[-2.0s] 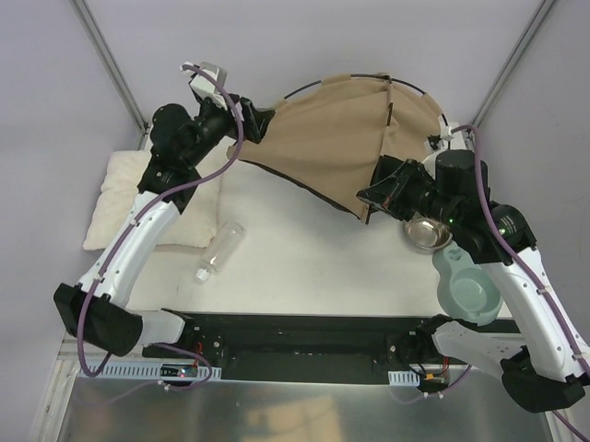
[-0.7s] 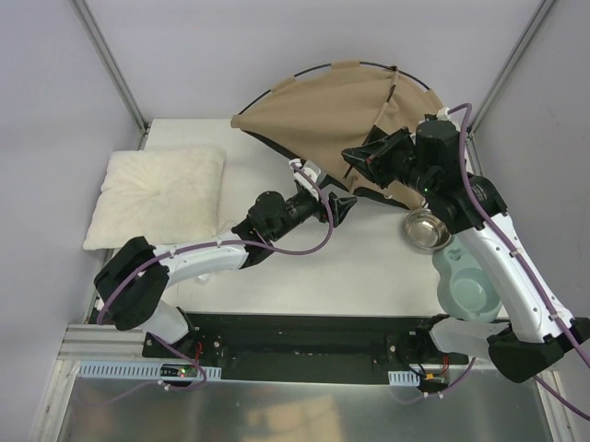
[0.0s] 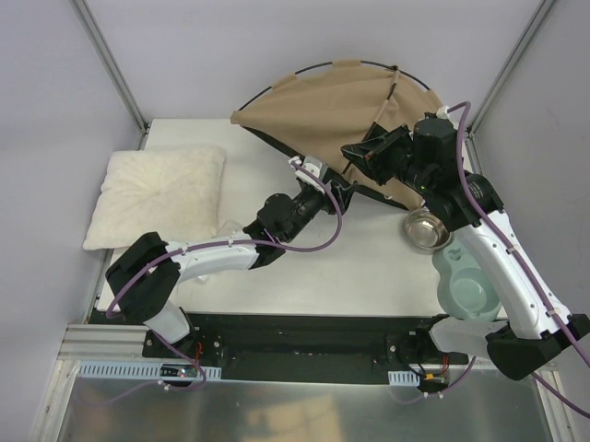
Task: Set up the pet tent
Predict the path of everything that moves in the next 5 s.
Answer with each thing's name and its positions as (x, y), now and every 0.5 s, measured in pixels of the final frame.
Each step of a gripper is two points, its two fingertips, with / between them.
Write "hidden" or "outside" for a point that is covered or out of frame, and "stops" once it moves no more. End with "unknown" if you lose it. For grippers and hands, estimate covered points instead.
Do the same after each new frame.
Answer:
tan fabric pet tent with black poles: (348, 130) (348, 131) (348, 129) (348, 127) (348, 127) (347, 127) (343, 128) (341, 129) (335, 144) (328, 163) (332, 177)
robot's left gripper: (337, 170)/(357, 181) (345, 173)/(345, 174) (337, 177)/(338, 177) (335, 182)/(336, 183) (335, 184)/(336, 184) (333, 182)/(334, 183) (333, 184)/(334, 185) (337, 193)/(337, 193) (308, 190)/(328, 207) (257, 179)/(286, 194) (265, 173)/(290, 183)
robot's right gripper: (345, 150)/(346, 151) (345, 150)/(346, 151) (350, 151)/(350, 152) (352, 142)/(353, 143) (347, 146)/(348, 146) (341, 151)/(342, 151) (333, 158)/(334, 158) (330, 164)/(331, 165) (322, 183)/(323, 183) (324, 222)/(335, 222) (337, 237)/(355, 237)

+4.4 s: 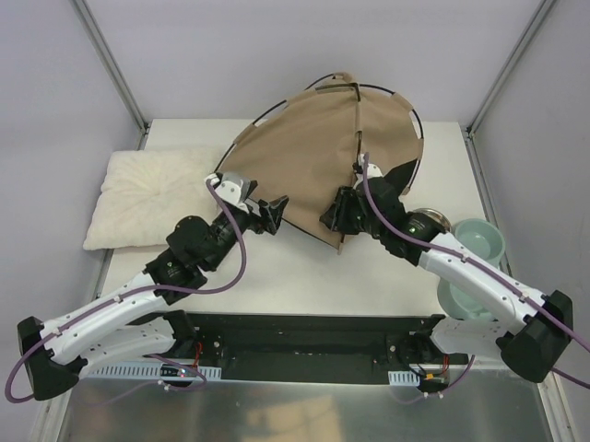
tan fabric pet tent with black poles: (327, 161) (331, 175) (335, 189) (336, 196) (335, 196) (334, 196) (328, 196) (323, 183) (313, 193) (309, 192) (309, 192)
robot's left gripper: (259, 180)/(287, 195) (263, 171)/(290, 182) (263, 185)/(279, 191) (259, 188)/(272, 192) (262, 189)/(275, 194) (262, 190)/(275, 195) (252, 183)/(269, 190) (230, 165)/(250, 178) (218, 169)/(242, 178) (214, 175)/(239, 180) (191, 179)/(219, 181)
robot's right gripper: (322, 218)/(330, 218) (336, 235)/(354, 235) (338, 243)/(359, 246) (344, 249)/(368, 252) (381, 219)/(410, 221) (358, 161)/(371, 163) (355, 154)/(356, 154) (353, 137)/(354, 136) (331, 161)/(332, 161) (346, 142)/(371, 141) (259, 153)/(286, 157)

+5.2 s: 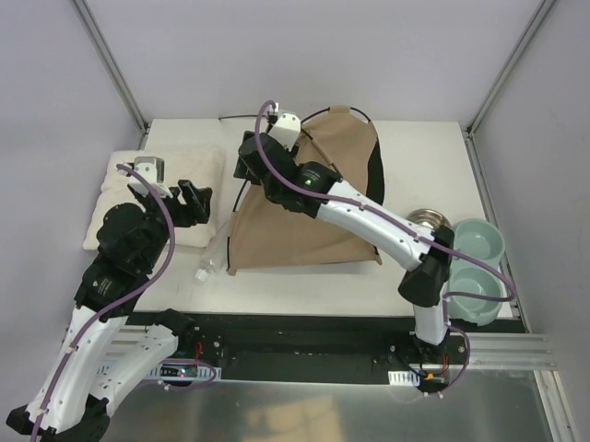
tan fabric pet tent with black poles: (309, 192) (311, 192) (316, 190) (323, 182) (321, 182) (323, 186) (323, 186) (323, 185) (323, 180) (323, 176) (318, 176)
robot's left gripper: (181, 185)/(210, 187) (176, 192)/(206, 193) (176, 192)/(206, 194) (175, 191)/(206, 194) (173, 186)/(204, 190) (175, 187)/(206, 190) (176, 186)/(207, 190) (173, 185)/(205, 190) (169, 183)/(202, 189) (186, 180)/(218, 194) (215, 203)/(244, 216)
robot's right gripper: (244, 159)/(270, 164) (259, 162)/(276, 166) (271, 162)/(271, 162) (296, 144)/(296, 145) (315, 146)/(315, 146) (312, 177)/(320, 177) (294, 168)/(316, 169) (314, 162)/(316, 162) (344, 145)/(346, 144) (338, 158)/(340, 157) (332, 163)/(333, 161)

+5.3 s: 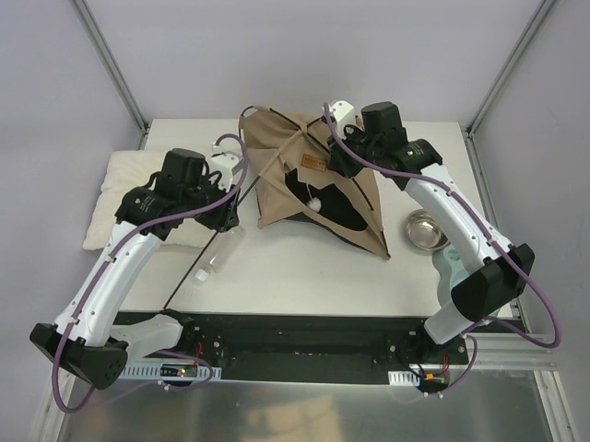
tan fabric pet tent with black poles: (313, 177) (309, 173) (301, 159) (294, 142) (292, 136) (297, 137) (303, 135) (307, 128) (309, 119) (308, 114) (308, 110)
clear plastic bottle: (220, 250) (220, 250) (220, 250) (220, 250) (220, 250) (220, 250) (221, 251) (224, 253) (233, 258) (233, 259) (228, 256)
robot's left gripper: (230, 214)/(239, 220) (235, 213)/(236, 213) (238, 196)/(239, 196) (258, 175)/(259, 175) (270, 168)/(271, 168) (270, 165)/(271, 165) (259, 166)/(279, 162) (235, 185)/(259, 184) (258, 168)/(282, 173) (280, 141)/(302, 154) (289, 120)/(315, 135)
robot's right gripper: (329, 165)/(331, 164) (324, 162)/(327, 159) (322, 142)/(350, 132) (323, 176)/(345, 174) (272, 246)/(288, 241) (268, 247)/(272, 246) (268, 247)/(268, 247) (268, 217)/(268, 217) (263, 193)/(264, 193) (261, 168)/(261, 168) (264, 152)/(264, 152)

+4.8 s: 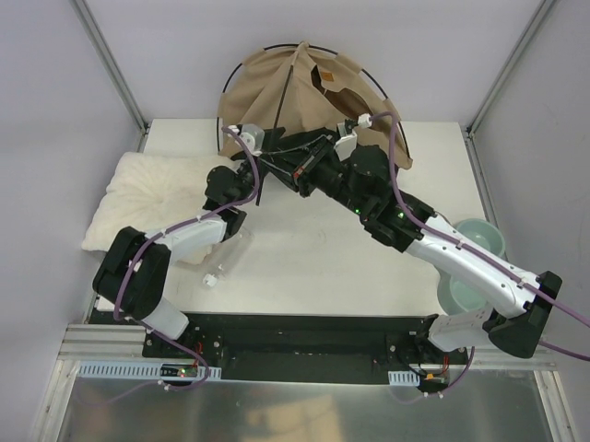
tan fabric pet tent with black poles: (308, 110) (308, 109) (308, 108) (309, 108) (310, 105) (310, 106) (309, 107) (309, 110) (308, 115) (309, 130) (307, 131)
robot's left gripper: (286, 128)/(310, 143) (289, 113)/(314, 122) (297, 116)/(299, 117) (294, 127)/(295, 127) (298, 143)/(299, 144) (283, 168)/(284, 169) (281, 182)/(282, 182) (277, 185)/(278, 185) (269, 193)/(270, 192) (258, 203)/(259, 202) (253, 203)/(254, 202)
robot's right gripper: (262, 157)/(262, 158) (266, 148)/(266, 148) (268, 147)/(268, 147) (284, 165)/(284, 165) (289, 169)/(289, 170) (288, 158)/(288, 158) (280, 151)/(280, 151) (269, 148)/(269, 148) (266, 159)/(267, 159) (260, 175)/(262, 175) (247, 201)/(250, 201)

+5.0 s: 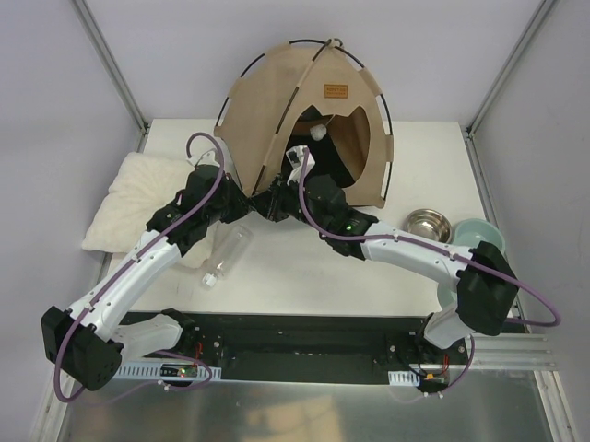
tan fabric pet tent with black poles: (307, 131) (303, 126) (293, 116) (291, 117) (292, 115) (294, 113) (295, 116) stops
robot's right gripper: (247, 201)/(249, 201) (244, 197)/(250, 196) (242, 193)/(251, 193) (241, 192)/(241, 192) (248, 189)/(248, 189) (240, 174)/(240, 174) (237, 174)/(237, 174) (234, 175)/(235, 175) (241, 179)/(241, 179) stops

